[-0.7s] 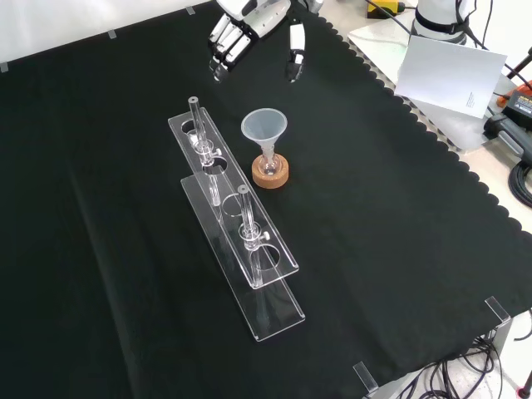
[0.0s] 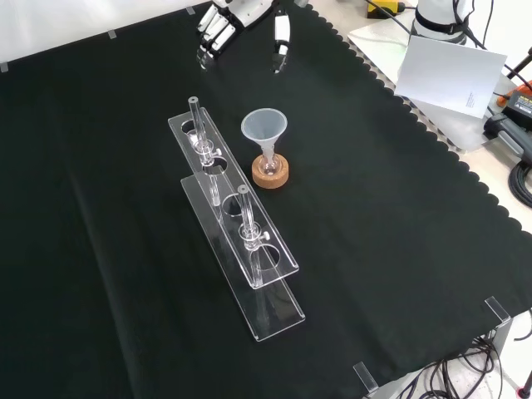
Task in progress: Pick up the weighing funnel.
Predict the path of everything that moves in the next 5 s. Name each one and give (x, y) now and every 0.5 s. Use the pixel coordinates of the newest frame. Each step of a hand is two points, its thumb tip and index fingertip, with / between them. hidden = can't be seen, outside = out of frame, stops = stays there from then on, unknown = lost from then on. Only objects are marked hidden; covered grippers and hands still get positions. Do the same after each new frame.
white five-fingered robot hand: (277, 72)/(205, 68) (262, 80)/(194, 77) (247, 88)/(183, 87) (233, 102)/(173, 102) (225, 121)/(170, 123) (223, 130)/(171, 133) (223, 132)/(172, 136) (223, 134)/(173, 138) (221, 136)/(173, 139) (218, 138)/(174, 141) (216, 140)/(176, 143)

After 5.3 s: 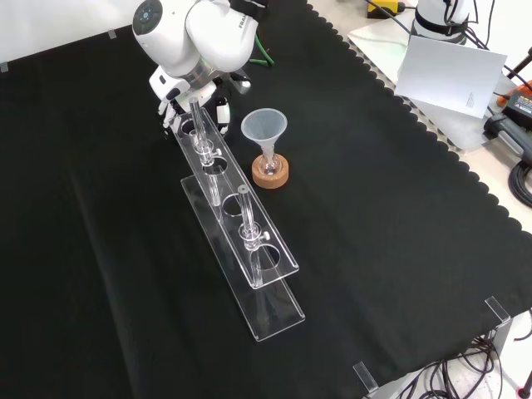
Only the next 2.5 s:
small clear glass weighing funnel: (196, 142) (198, 142) (199, 138) (200, 133) (201, 119) (203, 96)
white five-fingered robot hand: (214, 140)/(180, 142) (214, 141)/(182, 141) (214, 138)/(183, 137) (214, 133)/(183, 131) (214, 119)/(183, 115) (217, 97)/(186, 91)

